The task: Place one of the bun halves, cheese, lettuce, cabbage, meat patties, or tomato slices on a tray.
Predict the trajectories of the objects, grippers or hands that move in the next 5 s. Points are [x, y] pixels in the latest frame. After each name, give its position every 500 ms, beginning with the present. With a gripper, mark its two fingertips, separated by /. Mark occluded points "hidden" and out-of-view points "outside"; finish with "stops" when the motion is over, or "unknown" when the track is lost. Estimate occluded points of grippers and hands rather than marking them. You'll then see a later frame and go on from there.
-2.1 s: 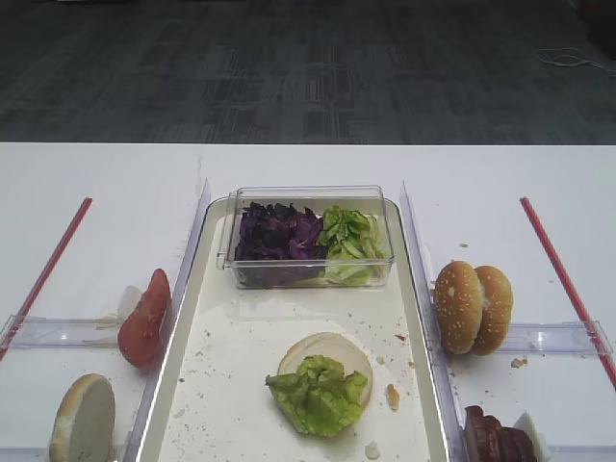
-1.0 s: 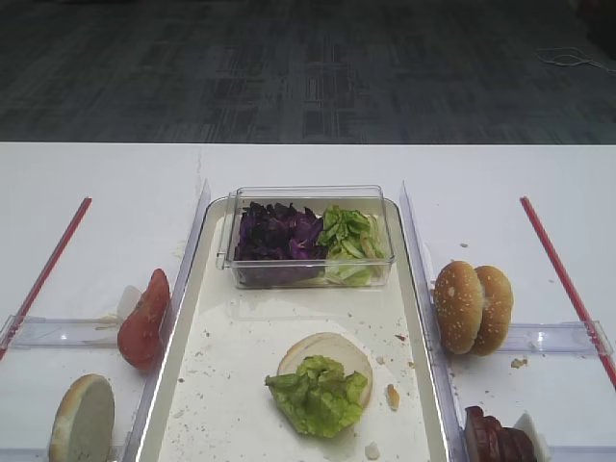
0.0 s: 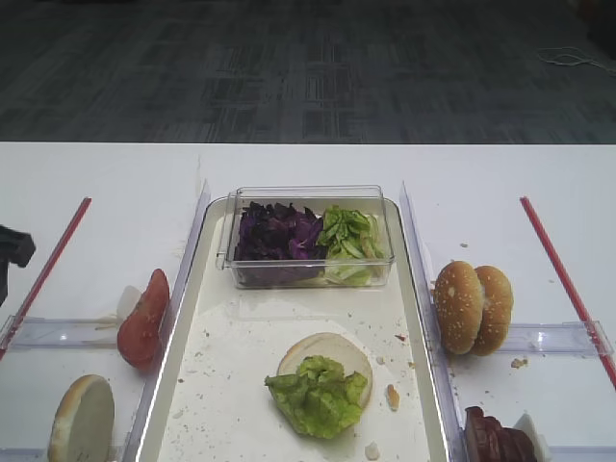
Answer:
red tomato slices: [147, 317] [147, 317] [147, 317] [147, 317] [147, 317] [147, 317] [147, 317] [147, 319] [147, 321] [157, 318] [185, 315]
robot's left gripper: outside outside/[26, 281] [88, 285]/[141, 297] [121, 299]/[167, 311] [130, 314]/[166, 324] [135, 318]/[165, 327] [137, 318]/[163, 326] [136, 323]/[160, 331] [142, 324]/[153, 327] [144, 319]/[150, 321] [143, 305]/[149, 307]

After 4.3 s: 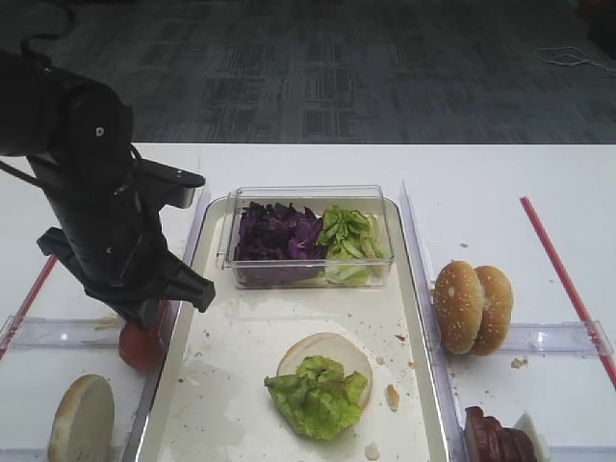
red tomato slices: [147, 320] [175, 316] [202, 313] [257, 306] [318, 311] [327, 333] [329, 350] [330, 351] [329, 357] [326, 364] [322, 371]
robot's left gripper: [145, 321]/[151, 322] [144, 311]/[149, 313] [156, 300]/[162, 302] [274, 312]/[279, 312] [318, 312]/[322, 311] [329, 343]/[334, 342] [334, 352]/[338, 350] [334, 350]/[338, 349] [334, 357]/[338, 355] [327, 361]/[344, 353] [310, 373]/[341, 361]

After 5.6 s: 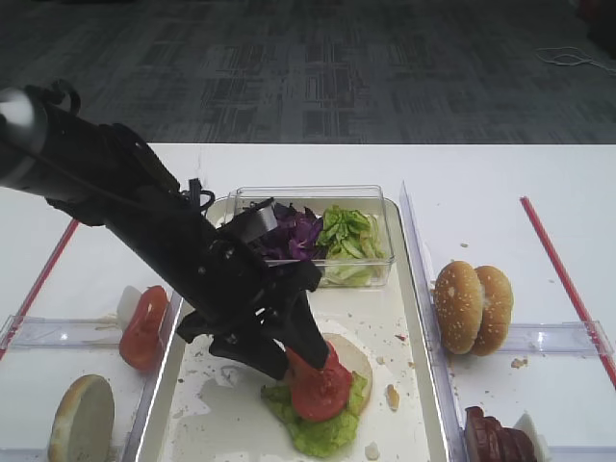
robot's left gripper: [291, 374]/[323, 363] [287, 364]/[318, 351] [293, 295]/[324, 282] [236, 282]/[269, 279] [123, 286]/[161, 295] [28, 273]/[71, 277] outside outside outside outside outside

